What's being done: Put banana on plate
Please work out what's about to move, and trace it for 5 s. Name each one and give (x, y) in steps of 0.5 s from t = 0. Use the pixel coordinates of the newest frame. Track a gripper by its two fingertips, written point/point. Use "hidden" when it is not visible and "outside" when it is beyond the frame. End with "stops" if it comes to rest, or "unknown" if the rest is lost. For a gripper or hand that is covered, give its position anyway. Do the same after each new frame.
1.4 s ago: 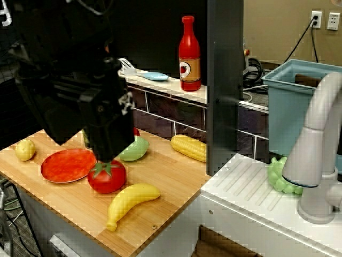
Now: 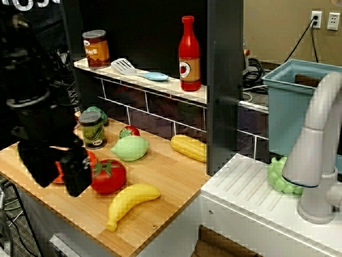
yellow banana: (130, 201) (130, 201) (130, 201) (130, 201) (130, 201) (131, 202) (131, 204) (103, 175) (75, 147) (69, 148) (72, 128)
black robot gripper: (44, 185)/(75, 195) (84, 177)/(113, 189) (106, 185)/(133, 199) (106, 189)/(132, 202) (106, 195)/(132, 209) (106, 204)/(130, 218) (107, 214)/(126, 225) (77, 188)/(97, 196) (48, 162)/(68, 167) (44, 162)/(64, 167) (48, 142)/(68, 143)

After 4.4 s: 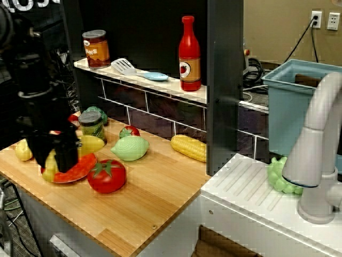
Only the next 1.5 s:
yellow banana: (69, 152) (71, 132) (58, 132) (60, 149)
black robot gripper: (43, 167)/(64, 171) (47, 146)/(67, 148) (37, 146)/(57, 146) (41, 161)/(60, 162)

